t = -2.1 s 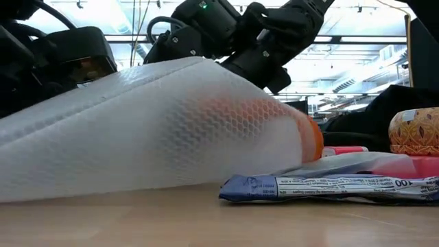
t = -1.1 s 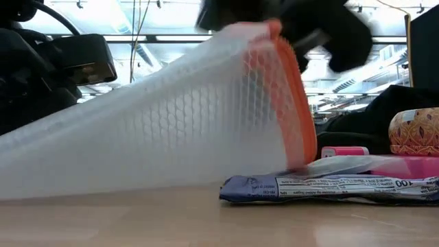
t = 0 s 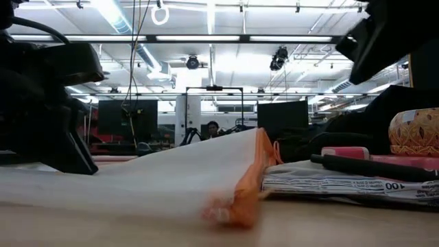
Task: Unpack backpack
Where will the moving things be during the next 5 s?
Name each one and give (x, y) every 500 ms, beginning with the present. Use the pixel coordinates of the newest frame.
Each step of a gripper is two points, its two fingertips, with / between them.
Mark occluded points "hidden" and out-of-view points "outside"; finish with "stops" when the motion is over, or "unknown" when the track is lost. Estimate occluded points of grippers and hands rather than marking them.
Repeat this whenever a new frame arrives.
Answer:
white mesh pouch with orange trim: (134, 180) (120, 180) (117, 178) (117, 178) (117, 178) (123, 167) (130, 150) (127, 147) (126, 152) (124, 156) (123, 161)
purple wrapped snack bar: (333, 189) (319, 189) stops
robot's left gripper: (85, 189)/(82, 192) (75, 178)/(73, 179) (82, 159)/(81, 159) (115, 143)/(115, 143) (141, 149)/(141, 149) (147, 159)/(147, 159) (149, 157)/(149, 157) (147, 162)/(147, 162) (137, 166)/(137, 166) (105, 170)/(105, 170) (99, 177)/(99, 177)
robot's right gripper: (358, 78)/(357, 78) (316, 49)/(316, 49) (262, 142)/(261, 144) (270, 155)/(268, 156) (252, 157)/(253, 157) (216, 133)/(220, 134) (160, 155)/(177, 151) (152, 174)/(172, 167) (154, 179)/(169, 172) (158, 171)/(172, 165) (189, 147)/(198, 143)

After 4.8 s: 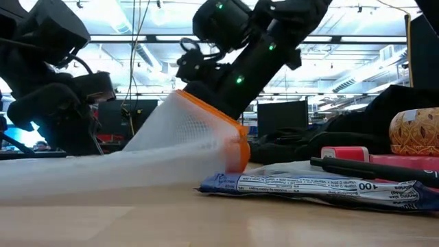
white mesh pouch with orange trim: (123, 159) (123, 163) (123, 163) (123, 165) (123, 166) (117, 171) (113, 174) stops
small flat white printed box: hidden (214, 117) (261, 115) (283, 106) (281, 147) (279, 158) (278, 164) stops
robot's left gripper: (100, 176)/(100, 176) (100, 177)/(100, 177) (100, 177)/(100, 177) (103, 175)/(103, 175) (106, 173)/(106, 173) (109, 171)/(109, 171) (134, 142)/(134, 142) outside outside (143, 106)/(137, 109) (195, 113)/(174, 135)
robot's right gripper: (173, 157)/(184, 152) (222, 116)/(224, 119) (284, 112)/(281, 113) (297, 100)/(297, 112) (287, 128)/(289, 138) (259, 88)/(260, 104) (239, 103)/(240, 104) (241, 98)/(241, 98) (244, 99)/(243, 99) stops

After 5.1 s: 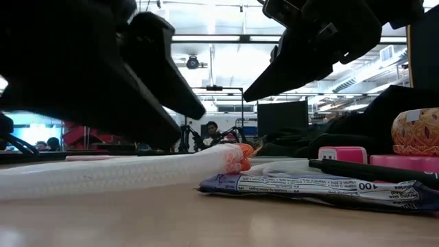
white mesh pouch with orange trim: (113, 174) (113, 174) (110, 171) (107, 164) (130, 82) (120, 72) (86, 74) (54, 101) (37, 112) (139, 60) (137, 54)
robot's left gripper: (201, 118)/(182, 143) (205, 161)/(194, 199) (189, 173)/(180, 207) (187, 188)/(187, 188) outside outside outside (74, 32)/(74, 32) outside outside outside
robot's right gripper: (246, 98)/(245, 99) (245, 97)/(244, 97) (243, 95)/(243, 95) (243, 94)/(242, 95) outside outside outside outside outside stops

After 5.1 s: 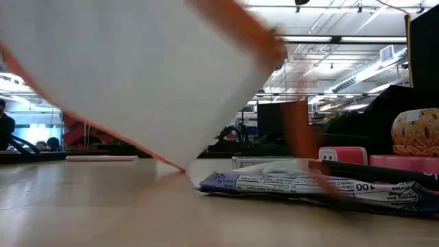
white mesh pouch with orange trim: (130, 55) (123, 63) (117, 72) (115, 74) (113, 75) (116, 95) (119, 115) (125, 107) (134, 80) (143, 60) (158, 66)
robot's left gripper: outside outside outside outside outside outside outside outside outside (111, 30)/(100, 39) (140, 47)/(140, 65)
robot's right gripper: outside outside (228, 51)/(228, 58) (224, 75)/(223, 82) (214, 107)/(218, 106) (236, 139)/(237, 137) (224, 103)/(224, 103) (190, 32)/(190, 32) outside outside outside

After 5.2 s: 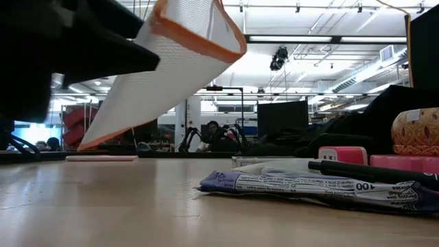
white mesh pouch with orange trim: (163, 69) (180, 74) (169, 80) (158, 86) (142, 98) (115, 100) (98, 101) (89, 103) (89, 102) (88, 101) (88, 89)
robot's left gripper: (154, 37)/(161, 60) (178, 49)/(190, 73) (185, 47)/(185, 47) outside (108, 46)/(108, 46) (108, 37)/(108, 37) (109, 33)/(109, 33) (109, 33)/(109, 33) (110, 29)/(110, 29) (110, 28)/(110, 28) (106, 21)/(106, 21)
robot's right gripper: outside outside outside (211, 30)/(211, 30) (204, 33)/(204, 33) (198, 24)/(198, 24) (217, 78)/(214, 78) (228, 127)/(225, 118) (225, 152)/(221, 137) (208, 144)/(207, 136) (211, 116)/(211, 116)

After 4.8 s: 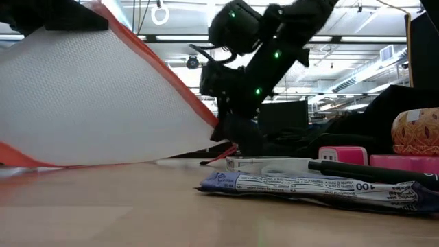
white mesh pouch with orange trim: (87, 101) (89, 72) (99, 58) (147, 94) (147, 100) (144, 104) (145, 106) (145, 105) (145, 99) stops
robot's left gripper: (110, 27)/(110, 27) (102, 16)/(102, 16) (102, 15)/(102, 15) (97, 50)/(97, 50) (97, 52)/(97, 52) (96, 66)/(96, 66) (97, 58)/(97, 58) (97, 58)/(97, 58) (99, 41)/(99, 41) stops
robot's right gripper: (211, 139)/(211, 139) (200, 30)/(200, 30) outside outside (239, 29)/(239, 29) (234, 25)/(234, 27) (236, 11)/(235, 21) outside (201, 1)/(202, 7) (226, 37)/(226, 38) (231, 43)/(231, 43)

